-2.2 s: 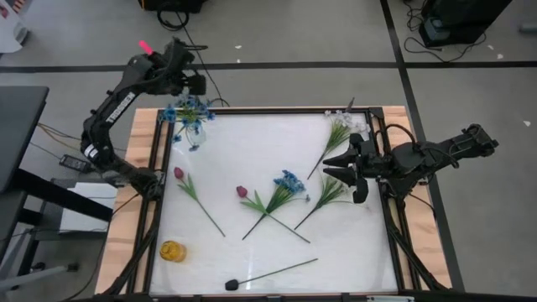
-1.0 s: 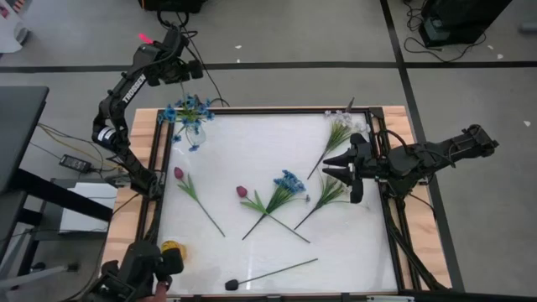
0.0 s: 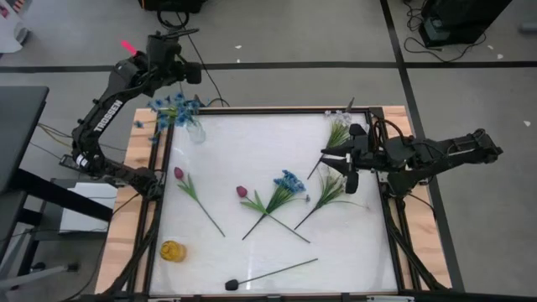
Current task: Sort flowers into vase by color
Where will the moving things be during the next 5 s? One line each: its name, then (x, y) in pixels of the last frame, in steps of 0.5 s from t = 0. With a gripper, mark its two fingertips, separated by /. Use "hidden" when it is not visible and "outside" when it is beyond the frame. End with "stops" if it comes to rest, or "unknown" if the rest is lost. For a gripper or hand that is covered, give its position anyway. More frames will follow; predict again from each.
blue flower bunch: (175, 115) (175, 115) (175, 115) (175, 114) (175, 112) (177, 106) (181, 98) (184, 92) stops
clear glass vase: (196, 132) (196, 132) (196, 132) (196, 132) (196, 132) (196, 131) (197, 129) (199, 123) stops
black tulip with green leaves: (176, 61) (204, 66) (245, 105) (221, 111) (197, 117) (182, 112) (175, 103) (176, 103) (173, 100) (180, 97) (176, 102)
robot's left gripper: (177, 68)/(179, 68) (207, 69)/(208, 69) (245, 104)/(246, 104) (257, 132)/(258, 133) (206, 120)/(207, 120) (176, 102)/(177, 103) (175, 98)/(176, 98) (176, 102)/(178, 103) (169, 95)/(173, 95) (180, 90)/(183, 91) (179, 101)/(187, 102)
robot's right gripper: (320, 160)/(321, 152) (320, 163)/(321, 155) (320, 165)/(320, 157) (321, 173)/(320, 164) (322, 176)/(320, 167) (322, 175)/(320, 167) (321, 175)/(320, 166) (321, 172)/(320, 164) (321, 170)/(320, 161) stops

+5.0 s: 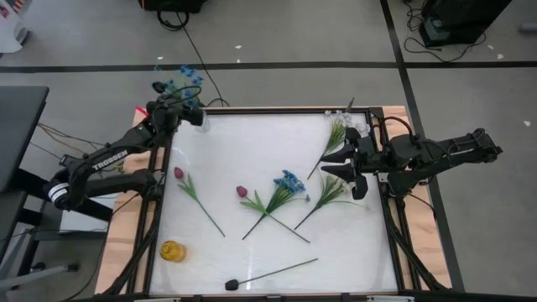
black rose with bare stem: (264, 275) (264, 275) (264, 275) (264, 275) (264, 275) (264, 275) (263, 271) (261, 266) (260, 252) (262, 201) (252, 166)
robot's left gripper: (179, 101)/(187, 102) (169, 102)/(189, 108) (146, 95)/(168, 100) (155, 124)/(173, 128) (183, 147)/(197, 153) (216, 179)/(225, 189) (219, 195)/(226, 208) (218, 198)/(225, 212) (221, 195)/(226, 209) (218, 168)/(221, 183) (237, 144)/(239, 161)
robot's right gripper: (321, 168)/(320, 160) (315, 164)/(316, 157) (305, 175)/(306, 170) (294, 189)/(296, 185) (288, 235)/(287, 229) (288, 274)/(283, 265) (267, 282)/(263, 270) (266, 276)/(265, 272) (259, 255)/(259, 254) (265, 202)/(265, 201) (252, 172)/(253, 172)

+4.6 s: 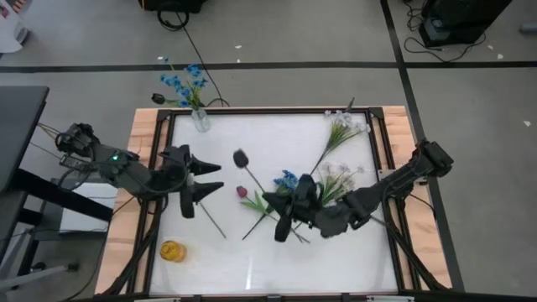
black rose with bare stem: (263, 190) (249, 159) (245, 151) (237, 140) (219, 119) (211, 119) (197, 106) (190, 101) (185, 97) stops
robot's left gripper: (221, 166)/(224, 182) (240, 140)/(242, 157) (244, 133)/(244, 140) (237, 133)/(237, 133) (218, 102)/(218, 102) (225, 121)/(225, 121) (202, 88)/(202, 89) (187, 85)/(188, 85) (184, 85)/(185, 85) (184, 80)/(185, 80) (185, 80)/(186, 80)
robot's right gripper: (263, 195)/(264, 195) (251, 167)/(251, 166) (244, 154)/(245, 153) (263, 140)/(269, 132) (304, 124)/(310, 116) (317, 125)/(323, 116) (318, 104)/(325, 97) (320, 88)/(327, 82) (320, 84)/(327, 79) stops

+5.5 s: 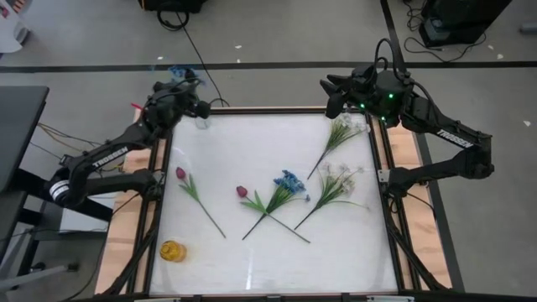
blue flower bunch: (185, 88) (185, 87) (185, 86) (185, 93) (185, 96) (185, 98) (185, 100) stops
clear glass vase: (201, 117) (201, 117) (201, 117) (198, 124) (196, 126) (195, 128) stops
black tulip with green leaves: (176, 102) (176, 102) (176, 102) (174, 109) (173, 112) (173, 114) (172, 116) (172, 117) (172, 117) (174, 118) (176, 120)
black rose with bare stem: (194, 95) (194, 95) (191, 96) (186, 100) (184, 102) (181, 103) (178, 105) (178, 105) (178, 105) (180, 106) (182, 108)
robot's left gripper: (195, 84)/(195, 85) (194, 89)/(196, 89) (188, 83)/(199, 87) (175, 78)/(193, 87) (177, 87)/(194, 94) (166, 93)/(185, 99) (169, 91)/(187, 98) (168, 93)/(186, 95) (171, 95)/(188, 92) (172, 99)/(187, 91) (186, 106)/(200, 98)
robot's right gripper: (320, 82)/(327, 76) (320, 82)/(326, 77) (318, 85)/(324, 80) (317, 87)/(322, 82) (315, 90)/(320, 85) (312, 94)/(318, 88) (304, 108)/(310, 99) (243, 135)/(246, 124) (218, 157)/(220, 145) (195, 152)/(198, 138) (181, 135)/(185, 122)

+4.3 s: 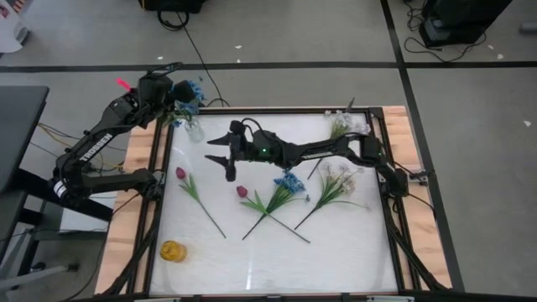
blue flower bunch: (186, 102) (186, 103) (186, 104) (186, 104) (186, 104) (190, 105) (198, 114) (202, 110) (201, 107) stops
clear glass vase: (194, 130) (194, 130) (195, 130) (195, 131) (195, 131) (197, 132) (202, 131) (205, 130) stops
black tulip with green leaves: (173, 117) (175, 119) (178, 121) (179, 121) (182, 123) (183, 125) (187, 124) (188, 122) (189, 122) (190, 124) (190, 127)
black rose with bare stem: (179, 105) (181, 107) (184, 109) (184, 109) (185, 109) (185, 110) (188, 111) stops
robot's left gripper: (171, 98)/(186, 90) (181, 103)/(196, 95) (187, 108)/(202, 100) (193, 109)/(206, 98) (195, 106)/(208, 96) (195, 105)/(210, 99) (190, 98)/(207, 99) (190, 103)/(208, 100) (196, 107)/(214, 105) (198, 108)/(216, 105) (200, 105)/(219, 105)
robot's right gripper: (205, 155)/(207, 141) (184, 140)/(188, 127) (185, 129)/(189, 118) (187, 126)/(190, 117) (187, 129)/(188, 123) (187, 127)/(187, 127) (186, 143)/(186, 143) (185, 135)/(186, 131) (184, 133)/(187, 123) (185, 129)/(187, 122) (186, 131)/(186, 130)

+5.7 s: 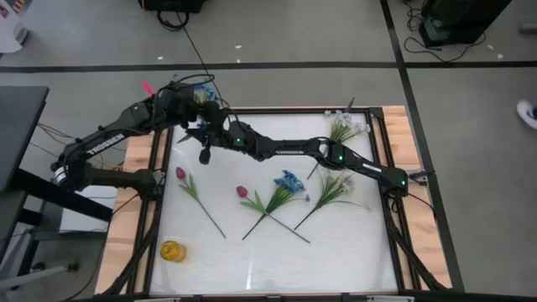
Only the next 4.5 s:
blue flower bunch: (202, 104) (204, 105) (205, 107) (204, 113) (197, 128) (196, 134) (198, 154) stops
clear glass vase: (211, 129) (212, 130) (214, 130) (221, 130) (239, 131) (245, 129) stops
black tulip with green leaves: (191, 128) (192, 128) (192, 128) (194, 131) (200, 140) (200, 142) (202, 154) stops
black rose with bare stem: (192, 112) (194, 113) (195, 114) (198, 120) (203, 133) (203, 137) (205, 154) stops
robot's left gripper: (199, 103)/(218, 104) (195, 99)/(214, 100) (191, 95)/(208, 94) (192, 96)/(207, 94) (182, 92)/(196, 90) (182, 93)/(197, 92) (179, 102)/(196, 104) (172, 118)/(190, 124) (201, 128)/(218, 135) (219, 133)/(235, 141)
robot's right gripper: (186, 133)/(186, 133) (186, 133)/(186, 133) (186, 134)/(186, 134) (186, 136)/(187, 136) (188, 142)/(188, 142) (186, 142)/(187, 142) (204, 167)/(206, 159) (239, 156)/(238, 146) (252, 154)/(253, 144) (272, 128)/(273, 119)

